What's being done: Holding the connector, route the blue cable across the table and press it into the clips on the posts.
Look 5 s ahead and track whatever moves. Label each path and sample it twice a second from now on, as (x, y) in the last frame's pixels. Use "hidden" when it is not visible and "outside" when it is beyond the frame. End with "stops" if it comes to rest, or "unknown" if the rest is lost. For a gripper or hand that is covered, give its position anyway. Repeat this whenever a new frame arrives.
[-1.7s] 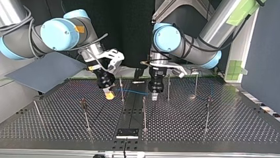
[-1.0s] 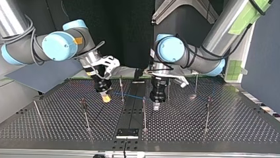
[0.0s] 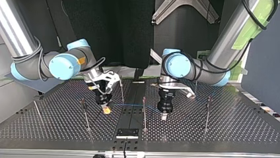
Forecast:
blue cable with connector: (168, 96) (167, 96) (166, 93) (164, 91) (163, 91) stops
robot's left gripper: (163, 118) (162, 112) (160, 97) (151, 87) (134, 88) (129, 91) (124, 97) (121, 106) (119, 111) (122, 116) (125, 118)
robot's right gripper: (110, 107) (109, 107) (108, 108) (106, 109) (103, 110) (102, 110) (101, 110) (101, 110) stops

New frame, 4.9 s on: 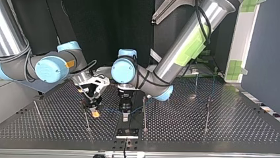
blue cable with connector: (161, 92) (161, 92) (161, 92) (162, 90) (163, 89) (163, 87) (163, 85) (162, 83) (160, 82) (160, 83) (160, 85)
robot's left gripper: (124, 117) (128, 119) (128, 117) (133, 110) (133, 104) (136, 96) (137, 87) (136, 76) (139, 66) (131, 72) (130, 75)
robot's right gripper: (99, 110) (99, 110) (99, 110) (102, 108) (107, 97) (107, 87) (108, 78) (107, 73) (106, 73) (104, 74) (104, 75)

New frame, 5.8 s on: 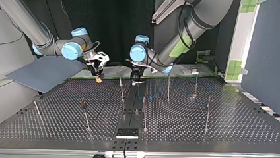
blue cable with connector: (159, 86) (158, 88) (157, 88) (156, 88) (155, 88) stops
robot's left gripper: (133, 84) (135, 93) (135, 92) (133, 85) (125, 75) (113, 69) (109, 70) (104, 79) (106, 81) (108, 82) (108, 79)
robot's right gripper: (101, 78) (97, 82) (96, 83) (95, 84) (92, 84) (92, 84) (91, 84) (89, 84) stops

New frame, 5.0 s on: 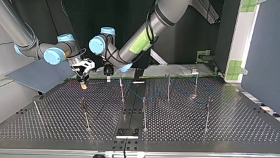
blue cable with connector: (154, 88) (154, 87) (154, 88) (154, 88) (154, 88) (153, 88) (151, 88) (149, 89) (148, 89) stops
robot's left gripper: (108, 79) (110, 78) (107, 84) (111, 83) (111, 82) (109, 82) (104, 85) (106, 85) (97, 93) (94, 102) (95, 108)
robot's right gripper: (87, 85) (87, 85) (88, 85) (88, 85) (88, 85) (87, 87) (80, 92) (74, 97) (69, 99) stops

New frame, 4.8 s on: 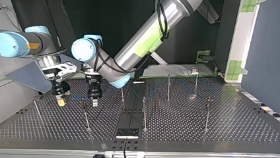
robot's left gripper: (94, 105) (97, 112) (97, 112) (102, 106) (103, 96) (102, 85) (87, 69) (74, 60) (77, 56) (84, 53) (92, 48)
robot's right gripper: (67, 100) (65, 102) (62, 103) (61, 103) (62, 102) (62, 102) (64, 102) (67, 102) stops

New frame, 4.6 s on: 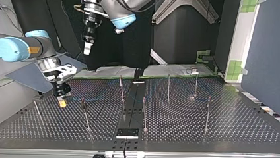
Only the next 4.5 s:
robot's left gripper: (86, 52) (93, 47) (102, 42) (112, 36) (123, 31) (140, 35) (152, 41) (155, 43) stops

